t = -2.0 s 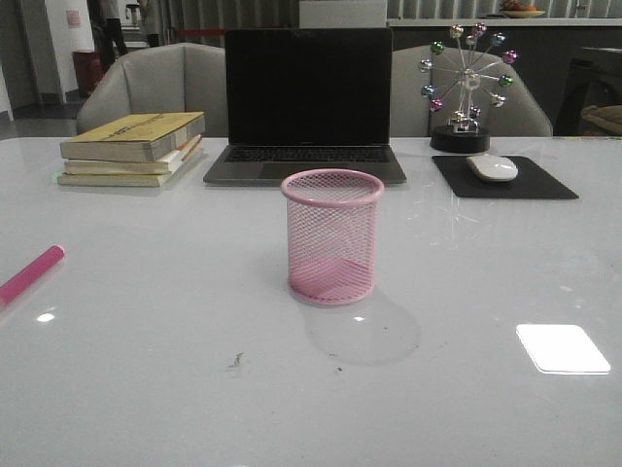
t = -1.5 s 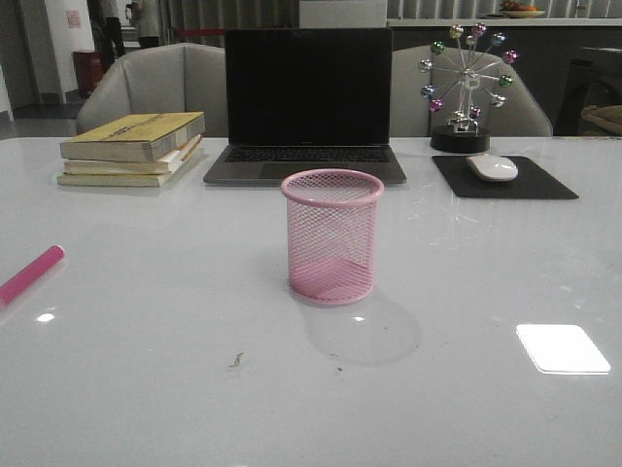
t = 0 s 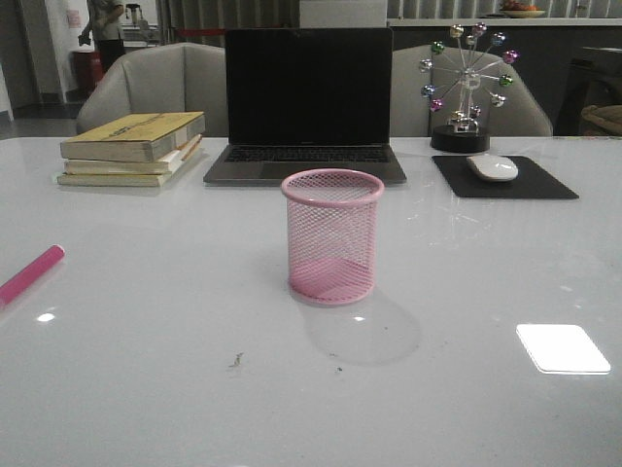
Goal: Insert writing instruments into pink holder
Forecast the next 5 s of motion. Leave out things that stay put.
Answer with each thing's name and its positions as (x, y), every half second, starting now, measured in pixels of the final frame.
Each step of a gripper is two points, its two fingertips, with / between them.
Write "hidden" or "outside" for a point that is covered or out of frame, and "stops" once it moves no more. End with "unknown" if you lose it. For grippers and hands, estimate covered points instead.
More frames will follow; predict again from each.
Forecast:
green marker pen: hidden hidden hidden hidden hidden hidden hidden hidden hidden (331, 135) (328, 200)
robot's right gripper: outside outside outside outside outside outside outside outside outside (309, 31)/(339, 33) (298, 137)/(334, 134)

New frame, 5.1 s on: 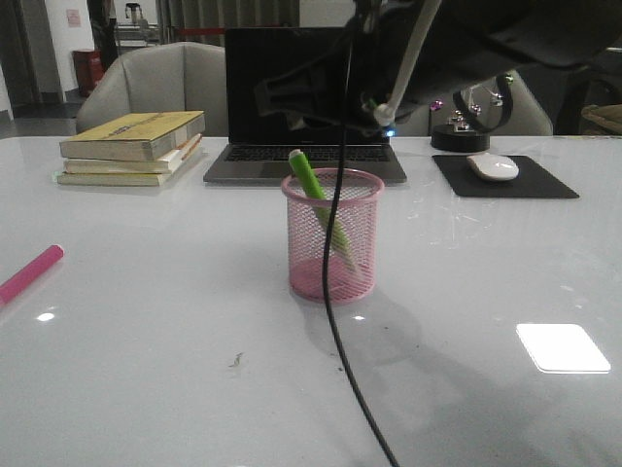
pink marker pen: (20, 282) (20, 282) (20, 282) (20, 282) (20, 282) (20, 282) (20, 282) (17, 282) (30, 249) (99, 114) (304, 72)
robot's left gripper: outside outside outside outside outside outside (15, 246)/(52, 247) (34, 265)/(66, 266) (41, 264)/(60, 265) (120, 39)/(141, 38) outside
robot's right gripper: (297, 123)/(336, 120) outside outside outside outside outside stops

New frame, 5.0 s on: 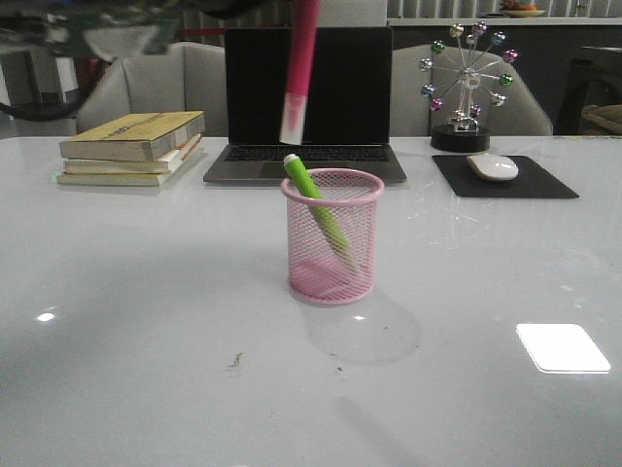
pink marker pen: (300, 67) (360, 146) (349, 199) (341, 210) (335, 216) stops
robot's left gripper: outside (383, 87)/(405, 88) (370, 72)/(409, 75) outside outside outside outside outside outside outside outside

